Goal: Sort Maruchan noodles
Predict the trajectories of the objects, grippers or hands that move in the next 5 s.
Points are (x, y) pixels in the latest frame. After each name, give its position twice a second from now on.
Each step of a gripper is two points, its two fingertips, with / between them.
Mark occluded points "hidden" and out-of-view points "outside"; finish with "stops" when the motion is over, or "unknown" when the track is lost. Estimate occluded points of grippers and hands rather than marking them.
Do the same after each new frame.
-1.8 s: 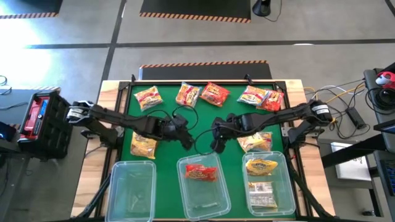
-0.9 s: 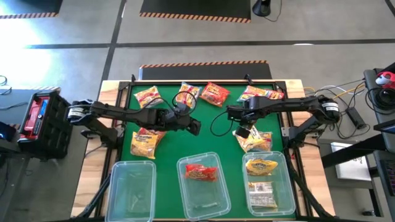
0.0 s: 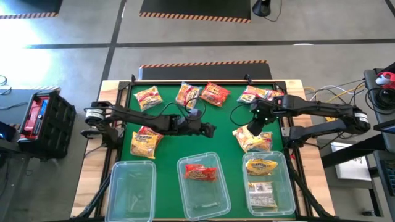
yellow Maruchan noodle packet: (248, 138) (248, 138) (248, 138) (248, 138) (244, 137) (232, 134) (231, 134) (226, 135) (219, 138) stops
yellow and pink noodle packet: (258, 141) (258, 141) (258, 141) (258, 141) (258, 141) (257, 141) (257, 140) (255, 139) (248, 135) stops
robot's left gripper: (210, 125)/(216, 127) (212, 129)/(218, 131) (212, 125)/(218, 128) (214, 125)/(219, 128) (214, 124)/(218, 129) (213, 125)/(217, 130) (217, 128)/(220, 132) (217, 127)/(221, 130) (213, 131)/(217, 135) (210, 131)/(214, 135) (209, 122)/(213, 127)
robot's right gripper: (252, 124)/(255, 121) (260, 131)/(262, 129) (255, 137)/(259, 135) (256, 136)/(262, 134) (253, 140)/(259, 139) (238, 134)/(244, 135) (235, 128)/(240, 129) (224, 125)/(228, 127) (217, 125)/(221, 125) (215, 133)/(219, 132) (219, 139)/(222, 136)

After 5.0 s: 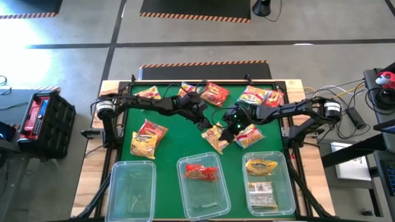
yellow Maruchan noodle packet: (217, 138) (217, 138) (217, 133) (217, 126) (217, 119) (217, 119) (216, 119) stops
robot's left gripper: (209, 122)/(213, 127) (209, 118)/(212, 122) (209, 117)/(212, 121) (209, 117)/(213, 121) (206, 116)/(211, 120) (205, 116)/(211, 119) (204, 118)/(209, 121) (199, 119)/(205, 122) stops
robot's right gripper: (219, 139)/(222, 136) (220, 141)/(222, 137) (219, 143)/(222, 139) (217, 130)/(221, 127) (213, 120)/(217, 119) (214, 117)/(218, 116) (217, 116)/(222, 114) (223, 114)/(228, 113) (221, 117)/(226, 116) (215, 117)/(218, 116) (214, 118)/(216, 117)

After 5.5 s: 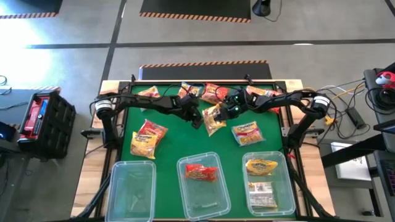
yellow Maruchan noodle packet: (214, 120) (217, 121) (222, 128) (226, 146) (251, 171) (262, 177) (263, 168) (262, 169) (260, 171) stops
robot's left gripper: (195, 118)/(200, 123) (195, 118)/(200, 122) (195, 116)/(201, 121) (200, 113)/(206, 116) (201, 117)/(207, 119) (201, 117)/(208, 120) (202, 117)/(208, 120) (202, 117)/(208, 119) (201, 118)/(208, 120) (202, 118)/(208, 120) (206, 108)/(212, 111)
robot's right gripper: (215, 119)/(216, 119) (219, 120)/(220, 120) (225, 127)/(225, 127) (226, 140)/(224, 139) (257, 172)/(254, 172) (265, 176)/(264, 174) (268, 165)/(267, 161) (269, 172)/(268, 168) (268, 175)/(265, 168) (265, 166)/(262, 160) (250, 138)/(249, 132)

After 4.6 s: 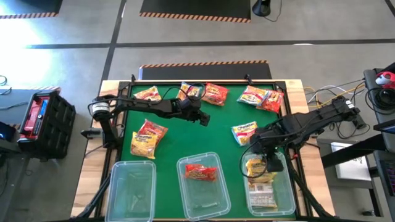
red Maruchan noodle packet: (215, 94) (215, 94) (215, 94) (215, 94) (215, 94) (215, 94) (214, 95) (214, 95) (214, 98) (213, 115) (214, 115)
robot's left gripper: (203, 117)/(209, 120) (207, 106)/(213, 109) (204, 100)/(211, 102) (194, 103)/(201, 106) (184, 102)/(192, 107) (187, 102)/(193, 107) (187, 102)/(193, 107) (187, 102)/(193, 107) (187, 102)/(193, 107) (188, 104)/(194, 109) (195, 109)/(200, 115)
robot's right gripper: (261, 162)/(259, 155) (248, 134)/(248, 128) (230, 109)/(233, 104) (224, 103)/(228, 100) (221, 95)/(225, 93) (217, 92)/(221, 90) (217, 93)/(221, 90) (216, 98)/(219, 93) (217, 104)/(219, 100) (216, 118)/(217, 115) (221, 115)/(220, 111)

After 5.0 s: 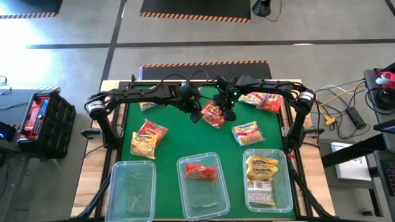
red Maruchan noodle packet: (214, 115) (211, 113) (209, 112) (208, 112) (208, 112) stops
robot's left gripper: (195, 109)/(200, 115) (195, 110)/(200, 116) (193, 112)/(197, 118) (197, 110)/(202, 115) (196, 109)/(202, 111) (198, 111)/(204, 112) (196, 115)/(202, 116) (192, 117)/(199, 118) stops
robot's right gripper: (221, 115)/(220, 111) (219, 113)/(219, 108) (211, 114)/(214, 111) (215, 109)/(218, 105) (217, 109)/(219, 106) (214, 107)/(217, 104) (212, 109)/(215, 107) (215, 106)/(219, 104) (210, 109)/(213, 106) (205, 109)/(208, 106) (205, 109)/(207, 107)

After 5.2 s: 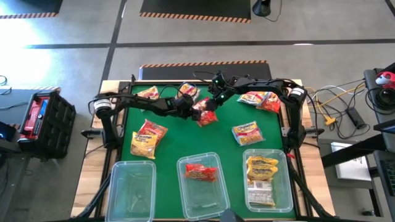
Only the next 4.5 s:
red Maruchan noodle packet: (205, 112) (212, 113) (214, 123) (213, 154) (209, 163) (205, 172) (204, 174) (204, 172) (203, 169) (203, 168)
robot's left gripper: (191, 115)/(198, 116) (182, 111)/(189, 113) (180, 111)/(187, 113) (179, 111)/(187, 113) (182, 116)/(189, 118) (184, 121)/(190, 125) (183, 116)/(189, 120) (175, 114)/(180, 118) (170, 114)/(176, 117) (152, 111)/(160, 112)
robot's right gripper: (206, 109)/(207, 108) (212, 109)/(213, 108) (216, 120)/(216, 118) (216, 151)/(215, 148) (210, 162)/(210, 159) (205, 171)/(205, 169) (204, 173)/(205, 170) (205, 175)/(205, 170) (209, 163)/(208, 156) (212, 134)/(211, 129)

